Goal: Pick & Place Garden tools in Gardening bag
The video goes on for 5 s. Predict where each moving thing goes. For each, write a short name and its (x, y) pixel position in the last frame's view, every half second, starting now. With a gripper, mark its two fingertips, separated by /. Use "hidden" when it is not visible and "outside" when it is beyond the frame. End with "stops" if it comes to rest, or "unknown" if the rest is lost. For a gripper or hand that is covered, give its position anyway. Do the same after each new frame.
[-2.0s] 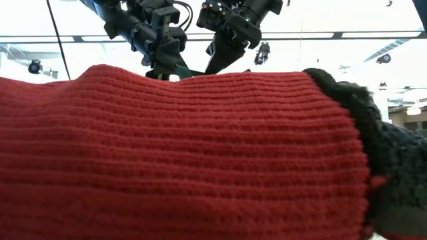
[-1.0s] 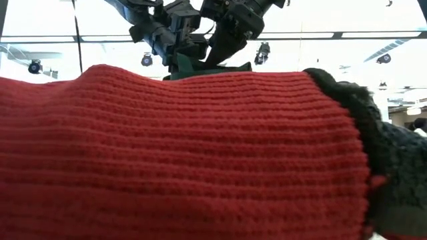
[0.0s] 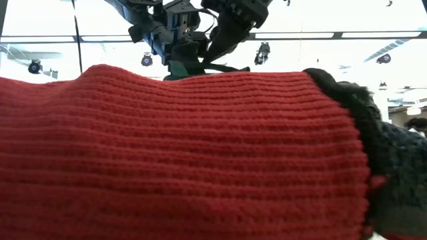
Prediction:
robot's left gripper: (205, 77)/(205, 77) (203, 71)/(203, 71) (207, 59)/(207, 59) (207, 49)/(207, 49) (194, 62)/(194, 62) (208, 61)/(208, 61) (198, 36)/(198, 36) outside (135, 25)/(135, 24) (118, 4)/(118, 3) (118, 5)/(118, 5)
robot's right gripper: (209, 58)/(205, 62) (230, 26)/(224, 33) (270, 52)/(267, 56) (283, 67)/(281, 71) (283, 67)/(282, 70) (282, 66)/(281, 69) (284, 69)/(283, 73) (292, 86)/(290, 89) (291, 87)/(290, 89) (292, 88)/(292, 90) (285, 44)/(282, 49)

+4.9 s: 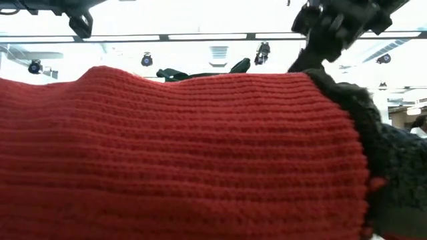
robot's left gripper: (117, 4)/(117, 4) (123, 8)/(123, 8) (127, 6)/(127, 6) (128, 7)/(128, 7) (129, 8)/(128, 8) (130, 4)/(130, 4) outside (134, 0)/outside stops
robot's right gripper: (288, 69)/(286, 72) (283, 6)/(277, 13) (312, 65)/(299, 72) outside outside (308, 58)/(290, 73) (296, 74)/(276, 76) (320, 122)/(286, 116) (331, 154)/(290, 148) (362, 132)/(314, 129) (362, 127)/(318, 127)

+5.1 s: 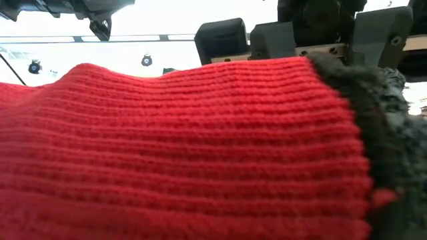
red and black gardening glove: (244, 158) (244, 158) (247, 162) (262, 152) (282, 111) (291, 56) (292, 30) (270, 36) (248, 41) (245, 55) (247, 67)
robot's right gripper: (356, 125)/(312, 124) (358, 150)/(322, 153) (330, 149)/(330, 149) (310, 103)/(310, 103) (297, 64)/(297, 64) outside outside outside (251, 12)/(251, 12) (244, 29)/(244, 29) (241, 38)/(241, 38)

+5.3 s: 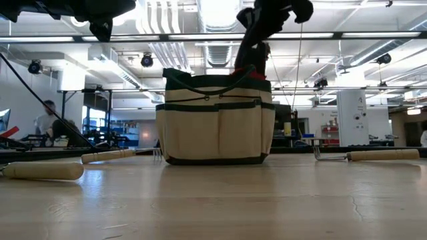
red and black gardening glove: (250, 75) (255, 85) (255, 92) hidden hidden hidden hidden hidden hidden hidden hidden
robot's right gripper: (244, 49)/(244, 49) (246, 68)/(246, 68) (245, 75)/(245, 75) (245, 82)/(245, 82) (248, 90)/(248, 90) (251, 93)/(251, 93) (252, 92)/(248, 92) (255, 82)/(250, 82) (267, 64)/(261, 66) (300, 44)/(300, 44) (332, 27)/(332, 27)

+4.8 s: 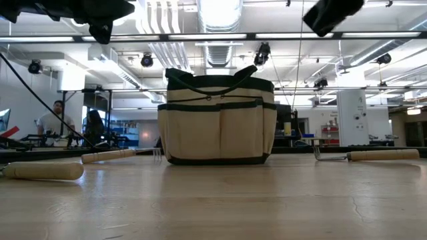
robot's left gripper: (135, 9)/(135, 9) (135, 9)/(135, 9) (138, 16)/(138, 16) (135, 10)/(135, 10) (95, 1)/(95, 1) outside outside outside outside outside outside
robot's right gripper: (316, 29)/(316, 29) (352, 25)/(352, 25) (371, 0)/(371, 0) outside stops

